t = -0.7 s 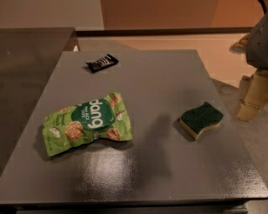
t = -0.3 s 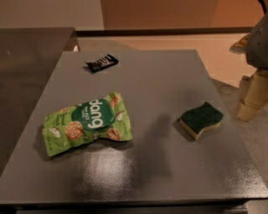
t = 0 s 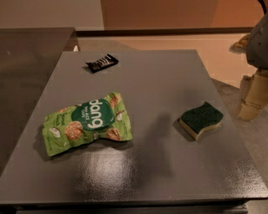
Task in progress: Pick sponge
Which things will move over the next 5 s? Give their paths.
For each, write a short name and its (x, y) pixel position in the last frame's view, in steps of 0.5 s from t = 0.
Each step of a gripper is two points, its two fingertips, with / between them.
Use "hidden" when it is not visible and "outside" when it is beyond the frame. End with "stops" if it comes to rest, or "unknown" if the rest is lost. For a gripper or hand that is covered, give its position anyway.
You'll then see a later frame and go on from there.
green and yellow sponge: (201, 120) (201, 120) (201, 120) (201, 120) (201, 120) (201, 120) (200, 120) (200, 120) (199, 120) (197, 113) (189, 97)
robot gripper with beige fingers: (232, 50)/(241, 119) (222, 57)/(234, 122) (217, 65)/(232, 127) (214, 73)/(231, 132) (213, 80)/(231, 138) (208, 84)/(225, 140) (204, 90)/(218, 138) (202, 98)/(212, 134) (200, 105)/(205, 129) (198, 98)/(202, 122) (191, 82)/(194, 108)

